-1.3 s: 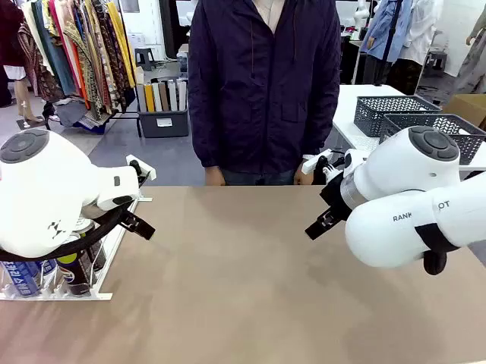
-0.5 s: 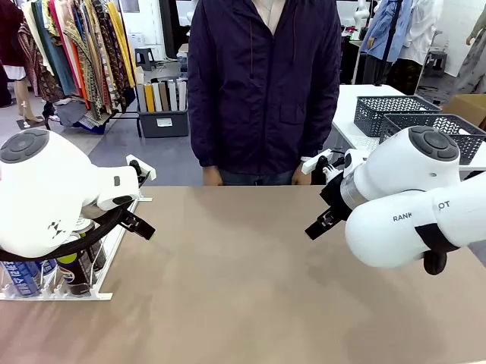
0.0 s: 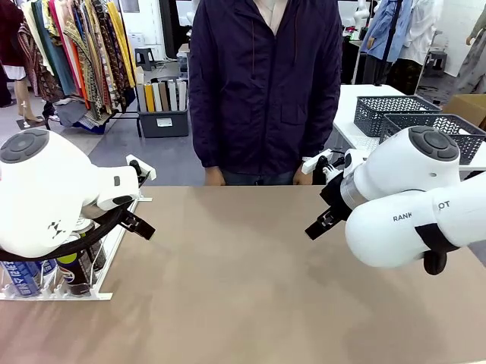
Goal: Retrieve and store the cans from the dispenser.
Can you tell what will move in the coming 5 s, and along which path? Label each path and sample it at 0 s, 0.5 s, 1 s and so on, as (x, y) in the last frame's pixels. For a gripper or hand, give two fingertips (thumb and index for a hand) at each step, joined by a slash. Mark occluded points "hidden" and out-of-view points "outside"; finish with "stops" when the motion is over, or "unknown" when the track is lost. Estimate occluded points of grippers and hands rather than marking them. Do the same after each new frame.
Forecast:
dark gray plastic basket: (434, 139) (434, 139) (434, 139) (434, 139) (434, 139) (435, 141) (419, 168) (392, 210) (382, 229) stops
hand on the left: (223, 187)/(218, 196) (233, 188)/(228, 197) (243, 189)/(238, 198) (253, 190)/(248, 199) (351, 156)/(353, 167) (404, 135)/(412, 143) (384, 146)/(389, 156) (341, 164)/(339, 181) (316, 165)/(314, 181) (287, 169)/(285, 179) (255, 185)/(250, 194)
hand on the right: (295, 184)/(299, 193) (302, 183)/(307, 191) (310, 182)/(315, 189) (318, 181)/(323, 187) (362, 135)/(358, 146) (387, 113)/(384, 123) (388, 134)/(384, 140) (384, 165)/(379, 169) (373, 172)/(363, 176) (352, 171)/(345, 178) (337, 180)/(340, 189)
robot's left gripper: (150, 237)/(125, 221) (149, 239)/(124, 223) (164, 208)/(139, 213) outside outside outside outside (17, 214)/outside outside (20, 228)/outside (32, 241)/outside
robot's right gripper: (333, 217)/(308, 235) (333, 220)/(308, 238) (334, 226)/(311, 220) (469, 164)/outside outside outside stops

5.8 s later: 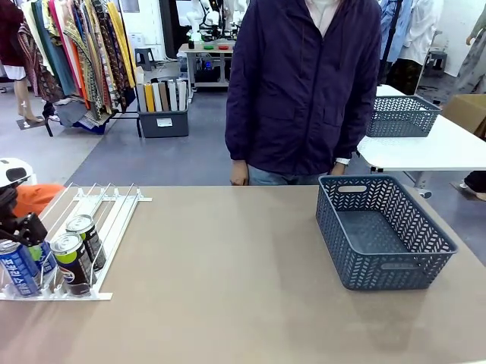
blue Pocari Sweat can: (18, 267) (18, 267) hidden hidden hidden hidden (66, 184) (204, 226) (234, 256) (229, 249) (229, 251)
blue Pocari Sweat can: (33, 247) (33, 247) (27, 257) (20, 266) stops
hand on the left: (247, 183)/(242, 191) (229, 183)/(224, 191) (219, 188)/(214, 196) (209, 193)/(204, 202) (219, 190)/(214, 199) stops
hand on the right: (331, 179)/(333, 188) (321, 184)/(324, 192) (308, 184)/(311, 193) (294, 184)/(298, 193) (300, 186)/(305, 195) (306, 187)/(310, 196) (307, 186)/(311, 196) (307, 186)/(311, 195) stops
robot's left gripper: (35, 259)/outside (29, 264)/outside (27, 263)/outside outside outside outside (84, 168)/(56, 170) (216, 229)/(194, 225) (242, 256)/(222, 250) (237, 250)/(217, 244) (241, 248)/(215, 240)

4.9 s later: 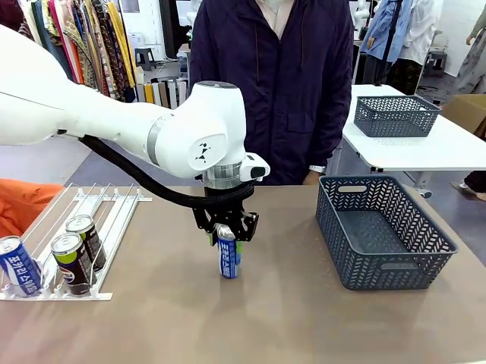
blue Pocari Sweat can: (229, 251) (230, 251) (230, 251) (263, 232) (346, 183) (367, 187) (374, 203) stops
hand on the left: (221, 191)/(216, 200) (226, 188)/(222, 197) (256, 193)/(255, 203) (275, 209)/(271, 224) (353, 155)/(351, 175) (338, 148)/(336, 163) (299, 152)/(296, 162) (260, 174)/(256, 183) (246, 187)/(241, 197) (263, 119)/(257, 124) (290, 2)/(284, 0)
hand on the right: (303, 186)/(307, 195) (303, 186)/(307, 195) (305, 185)/(309, 194) (310, 183)/(313, 192) (317, 182)/(321, 191) (325, 182)/(328, 191) (333, 183)/(336, 192) (336, 184)/(339, 193) (339, 186)/(341, 195) (334, 187)/(337, 196) (323, 187)/(327, 196)
robot's left gripper: (239, 250)/(216, 243) (241, 217)/(204, 208) (124, 163)/(96, 173) outside outside outside outside outside outside (5, 224)/outside (31, 241)/outside

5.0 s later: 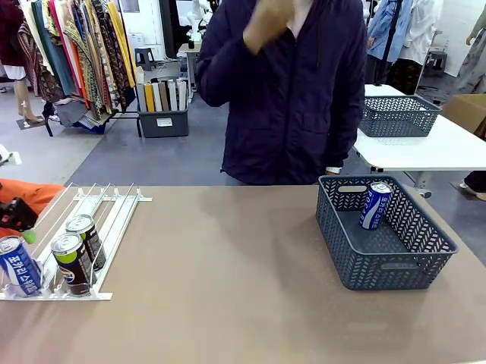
blue Pocari Sweat can: (20, 266) (20, 266) (20, 266) (20, 265) (12, 246) (13, 218) (45, 202) (76, 187) (127, 204) (181, 229) (236, 254)
hand on the left: (290, 2)/(284, 0) (251, 0)/(243, 0) (263, 0)/(257, 0) (266, 56)/(260, 60) (246, 161)/(241, 171) (221, 192)/(215, 201) stops
hand on the right: (323, 187)/(327, 196) (300, 187)/(305, 196) (299, 187)/(304, 196) (304, 186)/(308, 195) stops
robot's left gripper: (31, 241)/outside (39, 256)/outside (36, 260)/(1, 264) (31, 263)/(4, 265) (14, 238)/outside outside outside (47, 177)/(21, 180) (233, 222)/(211, 216) (261, 265)/(241, 253) (259, 260)/(239, 249)

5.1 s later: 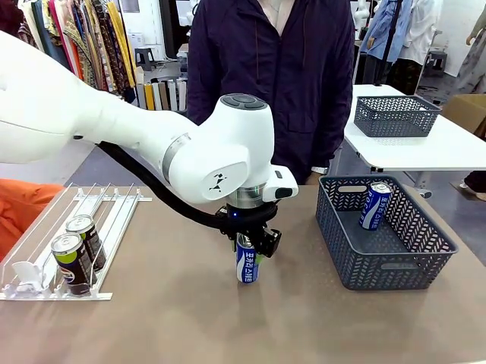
dark gray plastic basket: (384, 231) (384, 231) (384, 231) (384, 231) (384, 231) (384, 231) (384, 231) (384, 231) (384, 231) (389, 226) (396, 219)
blue Pocari Sweat can: (375, 206) (375, 206) (375, 206) (375, 206) (375, 206) (375, 206) (375, 206) (375, 206) (375, 206) (378, 201) (382, 194)
blue Pocari Sweat can: (247, 259) (246, 260) (246, 260) (261, 245) (307, 215) (344, 204) (345, 205) (345, 205) (345, 205) (349, 200) (355, 194)
hand on the left: (223, 193)/(218, 202) (222, 190)/(217, 199) (236, 196)/(230, 207) (272, 211)/(260, 225) (318, 191)/(307, 208) (340, 175)/(334, 188) (290, 168)/(287, 178) (246, 188)/(241, 197) (249, 189)/(244, 198) (275, 184)/(273, 196) (305, 176)/(308, 192)
hand on the right: (307, 187)/(311, 196) (306, 187)/(309, 196) (305, 186)/(308, 195) (306, 183)/(310, 192) (313, 181)/(316, 190) (324, 181)/(327, 190) (333, 183)/(336, 192) (340, 185)/(342, 194) (343, 184)/(345, 193) (355, 178)/(359, 185) (369, 170)/(376, 174)
robot's left gripper: (259, 261)/(239, 249) (268, 252)/(235, 235) (224, 214)/(188, 201) (32, 165)/(15, 182) outside outside outside outside (71, 224)/(27, 225) (73, 224)/(30, 226) (85, 242)/(42, 243)

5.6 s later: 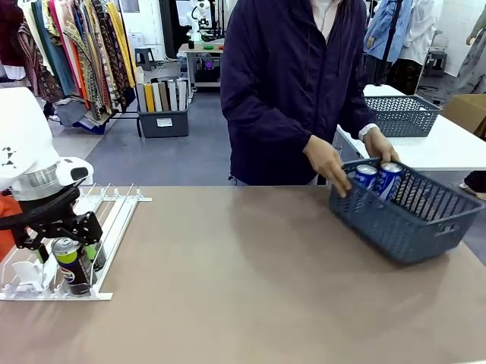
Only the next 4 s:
dark gray plastic basket: (404, 210) (414, 172) (423, 141) (434, 139) stops
blue Pocari Sweat can: (386, 185) (393, 159) (402, 138) (412, 134) stops
blue Pocari Sweat can: (361, 187) (379, 157) (395, 132) (404, 130) stops
black and lime Pepsi can: (73, 264) (73, 264) (69, 259) (49, 237) (23, 208) (11, 190) (102, 207) (194, 223) (267, 237)
black and lime Pepsi can: (87, 243) (87, 243) (86, 245) (83, 252) (73, 265) stops
hand on the left: (342, 167)/(350, 188) (377, 150)/(386, 162) (405, 135)/(415, 142) (408, 132)/(415, 146) (318, 161)/(316, 169) (235, 184)/(231, 193) (230, 185)/(225, 194) (225, 186)/(220, 195) (220, 187)/(216, 196)
hand on the right: (387, 161)/(397, 162) (382, 137)/(385, 141) (380, 117)/(377, 124) (384, 114)/(380, 124) (348, 153)/(350, 161) (329, 185)/(333, 194) (322, 184)/(327, 191) (316, 182)/(321, 187) (311, 181)/(316, 184)
robot's left gripper: (90, 257)/(47, 259) (89, 258)/(55, 260) (88, 257)/(60, 259) (68, 230)/(37, 232) (1, 170)/outside (4, 173)/outside (41, 172)/(9, 175) (236, 193)/(211, 187) (281, 239)/(260, 229)

